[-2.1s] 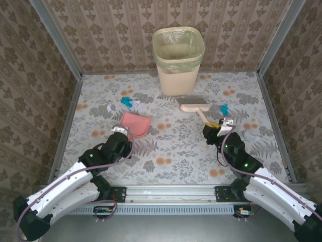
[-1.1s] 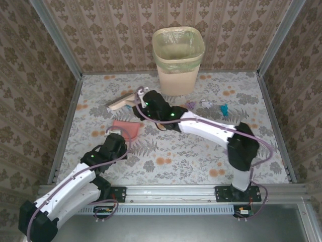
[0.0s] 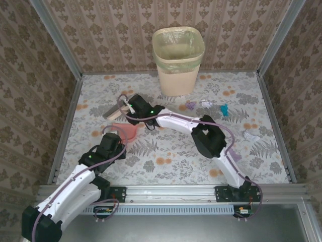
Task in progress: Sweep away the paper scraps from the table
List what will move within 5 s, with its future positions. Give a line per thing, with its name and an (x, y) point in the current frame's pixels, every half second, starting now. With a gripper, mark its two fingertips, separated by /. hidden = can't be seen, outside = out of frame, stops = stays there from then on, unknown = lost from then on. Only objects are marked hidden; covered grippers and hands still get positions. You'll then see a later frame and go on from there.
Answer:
pink dustpan: (123, 133) (130, 134) (132, 136) (130, 135) (127, 134) (127, 134) (126, 134) (126, 134) (128, 133) (131, 130) (140, 125)
beige hand brush: (117, 111) (134, 116) (136, 107) (137, 105) (138, 115) (139, 116) (137, 120) (134, 124) (147, 116) (162, 112) (178, 109)
blue paper scrap: hidden (147, 115) hidden hidden hidden (153, 111) (154, 111) (154, 111) hidden hidden (153, 112)
robot's left gripper: (119, 148)/(122, 148) (123, 149)/(126, 148) (127, 150)/(130, 150) (123, 149)/(126, 149) (122, 149)/(125, 149) (121, 149)/(125, 148) (121, 149)/(125, 148) (121, 149)/(125, 148) (122, 148)/(125, 147) (122, 146)/(126, 146) (130, 146)/(133, 147)
robot's right gripper: (129, 116)/(132, 114) (146, 121)/(149, 119) (149, 115)/(153, 114) (145, 108)/(148, 106) (145, 123)/(148, 120) (149, 128)/(152, 124) (143, 115)/(147, 112) (145, 126)/(148, 123) (152, 121)/(155, 118) (177, 125)/(181, 123) (188, 128)/(193, 126)

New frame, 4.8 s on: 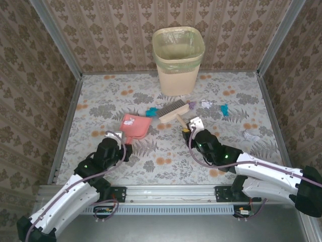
pink dustpan: (135, 127) (144, 114) (154, 82) (177, 51) (193, 33) (188, 25) (183, 26) (178, 27) (174, 40) (168, 58) (162, 77)
beige hand brush: (173, 112) (191, 105) (203, 103) (197, 106) (195, 107) (195, 106) (195, 106) (195, 106) (196, 106) (198, 104) (200, 103)
white paper scrap: (129, 122) (137, 114) (146, 89) (157, 66) hidden hidden hidden hidden hidden hidden hidden
robot's left gripper: (127, 145)/(130, 145) (133, 133)/(136, 134) (144, 102)/(148, 103) (170, 68)/(173, 67) (188, 51)/(189, 48) (184, 47)/(184, 43) (181, 45)/(180, 42) (180, 47)/(178, 44) (182, 48)/(181, 45) (184, 54)/(183, 51) (163, 92)/(165, 91)
robot's right gripper: (185, 129)/(189, 127) (199, 124)/(203, 123) (209, 122)/(213, 123) (203, 125)/(207, 125) (202, 125)/(206, 125) (203, 125)/(207, 125) stops

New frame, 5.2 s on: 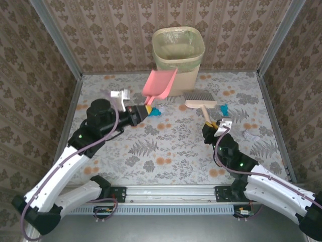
pink dustpan: (159, 85) (160, 131) (167, 141) (170, 138) (169, 139) (171, 139) (167, 133) (148, 131) (145, 134) stops
beige hand brush: (201, 102) (201, 104) (200, 105) (198, 108) (198, 108) (197, 108) (195, 108) (183, 105) (166, 106) (166, 102) (166, 111)
robot's left gripper: (148, 108)/(150, 108) (146, 146)/(149, 147) (153, 154)/(156, 155) (154, 149)/(164, 155) (153, 153)/(164, 160) (156, 153)/(161, 157) (154, 151)/(157, 153) (133, 145)/(137, 146) (134, 147)/(138, 148) stops
robot's right gripper: (207, 122)/(211, 123) (206, 123)/(211, 123) (205, 124)/(210, 124) (203, 126)/(208, 126) (203, 126)/(207, 126) (203, 126)/(207, 126) (202, 126)/(206, 126) (193, 120)/(198, 120) (170, 117)/(175, 114) (165, 113)/(169, 110) (170, 129)/(173, 125)

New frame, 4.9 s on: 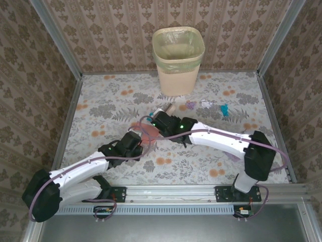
beige hand brush: (166, 112) (165, 107) (163, 102) (154, 125) (161, 120) (162, 124) (162, 117) (159, 113) (152, 122) (163, 119) (166, 115)
blue paper scrap: (152, 117) (151, 118) (150, 119) (154, 132) (152, 131) (147, 132) (143, 129) (140, 126) (137, 128) (139, 127) (140, 125)
robot's right gripper: (168, 125)/(171, 121) (174, 124)/(178, 121) (162, 114)/(165, 111) (164, 133)/(167, 129) (174, 121)/(179, 119) (171, 131)/(175, 129) (174, 125)/(178, 121) (161, 110)/(166, 108) (160, 128)/(164, 125) (172, 123)/(176, 122) (172, 120)/(177, 119)

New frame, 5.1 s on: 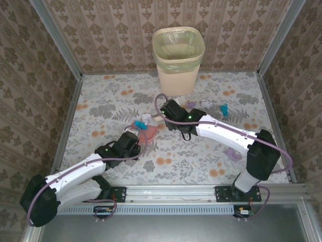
pink dustpan: (142, 133) (142, 133) (142, 133) (142, 131) (145, 130) (148, 128) (150, 124) (155, 106) (172, 72) (181, 49) (183, 38)
beige hand brush: (167, 115) (162, 109) (156, 109) (157, 116) (162, 119) (169, 115) (186, 110) (198, 110) (189, 111) (183, 112) (183, 112)
blue paper scrap: (140, 125) (140, 124) (139, 125) (135, 126) (135, 127) (137, 126) (139, 122) (145, 104) (159, 69) (166, 48) (171, 41)
white paper scrap: (146, 118) (146, 118) (144, 119) (142, 122) (142, 124) (145, 122) (147, 118) (153, 100) (166, 67) (172, 45) (174, 38)
robot's left gripper: (133, 147)/(137, 148) (133, 147)/(137, 148) (133, 147)/(137, 148) (133, 146)/(137, 147) (134, 145)/(138, 146) (136, 145)/(140, 147) (137, 143)/(141, 145) (141, 127)/(145, 128) (150, 86)/(155, 87) (167, 63)/(171, 62) (172, 52)/(175, 49)
robot's right gripper: (171, 120)/(175, 118) (169, 113)/(174, 111) (160, 112)/(165, 111) (163, 123)/(167, 121) (170, 125)/(174, 123) (179, 124)/(183, 121) (196, 123)/(200, 122) (205, 125)/(209, 125) (199, 125)/(203, 125) (193, 127)/(198, 126) (193, 127)/(198, 126)

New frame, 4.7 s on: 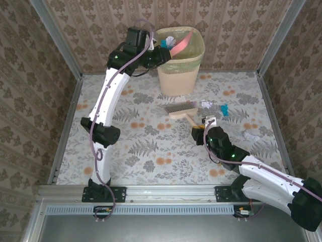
pink dustpan: (181, 44) (185, 34) (185, 34) (181, 22) (185, 29) (184, 56) (183, 84) (171, 106) (156, 120) (168, 129) (173, 130)
beige hand brush: (183, 112) (183, 112) (183, 112) (183, 112) (183, 112) (188, 110) (192, 109) (200, 108) (212, 102) (211, 95) (201, 98)
blue paper scrap: (166, 45) (175, 38) hidden hidden hidden hidden hidden hidden hidden hidden hidden
white paper scrap: (171, 42) (176, 35) hidden hidden hidden hidden hidden hidden hidden hidden hidden
robot's left gripper: (168, 59)/(171, 57) (175, 51)/(177, 48) (178, 51)/(179, 48) (178, 42)/(178, 38) (181, 44)/(181, 40) (178, 56)/(180, 54) (171, 96)/(175, 99) (150, 123)/(154, 126) (144, 137)/(148, 139) (155, 143)/(158, 145) (159, 144)/(162, 146)
robot's right gripper: (193, 127)/(197, 126) (193, 127)/(198, 126) (193, 127)/(197, 126) (193, 127)/(197, 126) (193, 127)/(198, 126) (196, 127)/(200, 126) (199, 127)/(204, 126) (206, 124)/(210, 124) (215, 120)/(220, 120) (209, 105)/(214, 104) (198, 103)/(203, 102)

